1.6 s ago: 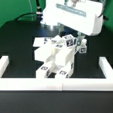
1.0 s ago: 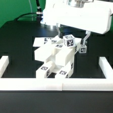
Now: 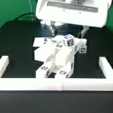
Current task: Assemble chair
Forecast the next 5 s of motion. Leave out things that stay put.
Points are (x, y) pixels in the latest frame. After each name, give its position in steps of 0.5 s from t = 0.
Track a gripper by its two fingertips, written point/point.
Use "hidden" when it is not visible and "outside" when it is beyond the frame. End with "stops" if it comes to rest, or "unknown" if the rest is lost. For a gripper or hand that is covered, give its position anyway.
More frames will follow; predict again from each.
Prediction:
white cube nut with tags: (69, 41) (69, 41) (69, 41) (69, 41) (68, 41) (67, 41) (66, 41) (66, 41) (66, 41) (67, 41) (67, 41)
gripper: (56, 34)/(76, 36) (56, 35)/(76, 38) (57, 34)/(77, 35) (56, 35)/(76, 35) (56, 38)/(77, 39) (60, 39)/(73, 40) (60, 39)/(72, 40) (61, 38)/(72, 41) (63, 38)/(70, 41) (65, 38)/(69, 42) (67, 37)/(67, 42)

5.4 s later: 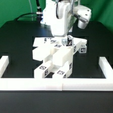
white cube nut with tags: (68, 41) (69, 41) (69, 41) (69, 41) (69, 41) (69, 41) (69, 41) (69, 41) (65, 41) (64, 41) (64, 41)
gripper: (68, 38)/(66, 42) (70, 38)/(65, 42) (68, 36)/(66, 44) (65, 36)/(70, 44) (61, 37)/(73, 43) (59, 38)/(76, 42) (57, 40)/(77, 42) (55, 41)/(76, 41) (58, 41)/(71, 41) (60, 40)/(69, 41) (60, 40)/(68, 42)

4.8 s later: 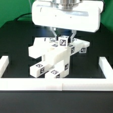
white chair assembly: (56, 55) (56, 55) (58, 54) (63, 54) (64, 54) stops
white cube nut with tags: (64, 41) (63, 41) (66, 41) (78, 41) (80, 41) stops
gripper: (60, 40)/(69, 41) (61, 40)/(68, 42) (62, 39)/(68, 42) (57, 38)/(71, 44) (54, 39)/(72, 43) (52, 39)/(72, 41) (48, 32)/(68, 33) (43, 33)/(63, 35) (42, 35)/(63, 36) (39, 36)/(59, 38) (38, 35)/(59, 36)

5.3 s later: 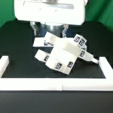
white chair assembly: (64, 54) (64, 54) (63, 54) (62, 53) (62, 53) stops
white cube nut with tags: (80, 41) (80, 41) (76, 40) (73, 39) (69, 39) (66, 40) stops
gripper: (39, 35)/(60, 37) (40, 36)/(60, 38) (36, 38)/(56, 40) (31, 40)/(52, 43) (28, 44)/(48, 48) (28, 46)/(48, 50) (29, 43)/(49, 46) (38, 29)/(59, 30) (39, 26)/(60, 28) (51, 29)/(73, 29) (51, 29)/(73, 30)

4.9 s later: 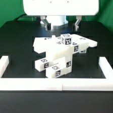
white cube nut with tags: (67, 40) (67, 40) (67, 40) (67, 40) (67, 40) (66, 39) (66, 40) (65, 40) (66, 41) (68, 41) (69, 42)
gripper: (51, 29)/(72, 30) (59, 32)/(80, 32) (56, 37)/(77, 37) (55, 39)/(75, 39) (61, 39)/(70, 39) (61, 39)/(70, 39) (61, 38)/(69, 40) (59, 39)/(66, 41) (60, 39)/(65, 41) (63, 38)/(65, 41) (65, 39)/(65, 42)

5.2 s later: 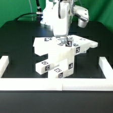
gripper: (65, 39)/(64, 42) (67, 39)/(64, 42) (68, 37)/(64, 44) (65, 37)/(69, 45) (62, 38)/(73, 44) (62, 39)/(78, 43) (61, 39)/(80, 42) (66, 40)/(74, 41) (66, 40)/(74, 41) (68, 39)/(73, 42) (70, 39)/(72, 42)

